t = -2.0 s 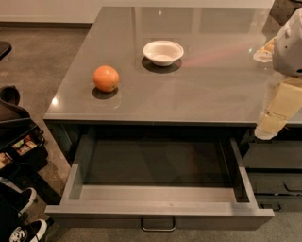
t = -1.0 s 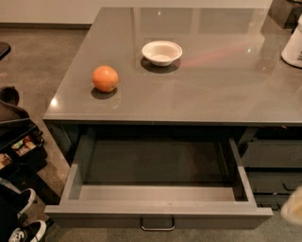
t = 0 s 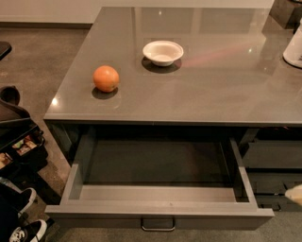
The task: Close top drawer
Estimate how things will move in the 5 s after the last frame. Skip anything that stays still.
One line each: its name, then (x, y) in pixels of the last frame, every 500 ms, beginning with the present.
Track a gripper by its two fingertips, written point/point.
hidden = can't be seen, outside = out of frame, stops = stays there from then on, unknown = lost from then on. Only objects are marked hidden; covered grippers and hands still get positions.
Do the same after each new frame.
gray drawer with metal handle: (159, 181) (159, 181) (159, 181) (159, 181) (159, 181) (159, 181) (159, 181) (159, 180) (159, 176) (159, 170) (159, 162)
robot gripper: (285, 194)/(300, 173) (288, 180)/(293, 162) (280, 199)/(282, 192) (267, 212)/(269, 206) (255, 225)/(257, 220) (245, 236)/(247, 231) (240, 239)/(242, 235) (227, 226)/(229, 223) (212, 214)/(214, 210) (197, 202)/(199, 199) (183, 190)/(184, 186)

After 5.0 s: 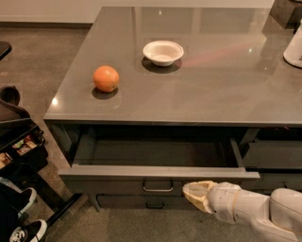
gray drawer with metal handle: (159, 162) (159, 158) (159, 155) (159, 154) (159, 152) stops
robot gripper: (183, 190)/(184, 186) (175, 177)/(176, 173) (173, 170)/(175, 166) (175, 166)/(177, 162) (175, 161)/(177, 157) (176, 158)/(178, 154) (178, 159)/(180, 155) (188, 168)/(190, 165) (201, 176)/(204, 172) (201, 176)/(204, 172) (195, 189)/(216, 162)

